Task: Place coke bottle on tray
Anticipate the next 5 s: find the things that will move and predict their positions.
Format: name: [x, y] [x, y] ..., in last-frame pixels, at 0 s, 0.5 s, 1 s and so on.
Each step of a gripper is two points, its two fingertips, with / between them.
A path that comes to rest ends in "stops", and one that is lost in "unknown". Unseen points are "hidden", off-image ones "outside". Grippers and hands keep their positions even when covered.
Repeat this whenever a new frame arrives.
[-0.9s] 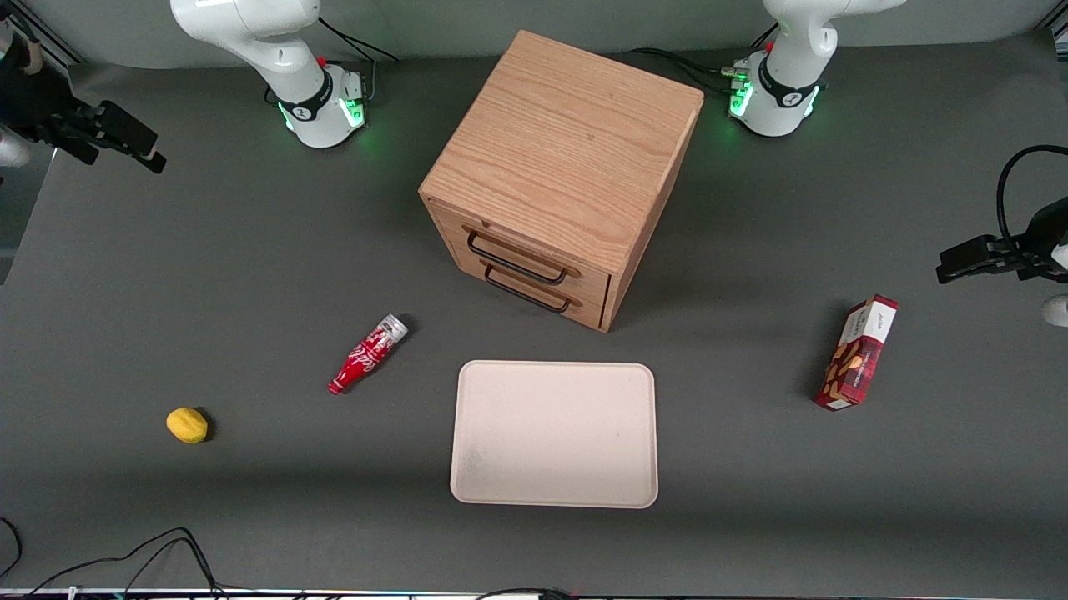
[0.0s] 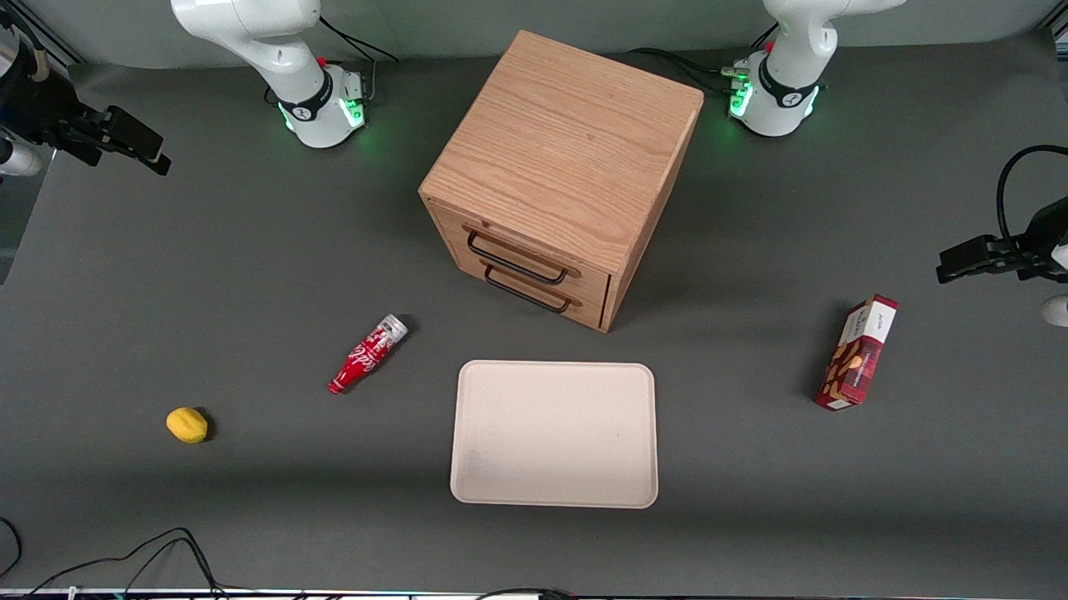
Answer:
red coke bottle: [369, 352] [369, 352] [369, 352] [369, 352] [369, 352] [369, 353] [369, 355] [345, 343] [428, 366] [474, 392] [473, 412]
gripper: [103, 162]/[166, 170] [139, 176]/[191, 193] [290, 285]/[326, 319] [338, 331]/[365, 363] [358, 336]/[383, 367] [368, 342]/[388, 366] [372, 346]/[388, 363] [334, 333]/[364, 341] [416, 355]/[446, 355] [466, 386]/[492, 385] [465, 406]/[489, 406]

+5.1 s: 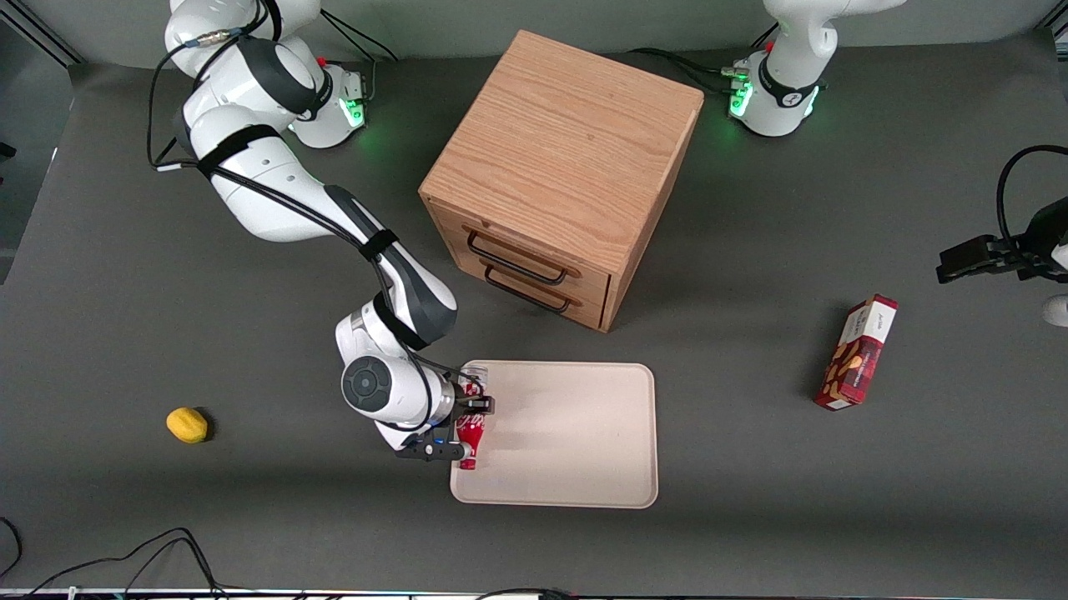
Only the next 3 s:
red coke bottle: [472, 417] [478, 417] [493, 417] [506, 417] [520, 417] stops
gripper: [464, 409]/[489, 409] [458, 411]/[496, 413] [454, 414]/[497, 415] [441, 412]/[487, 412] [295, 325]/[359, 329] [77, 162]/[148, 178] [94, 109]/[157, 123]

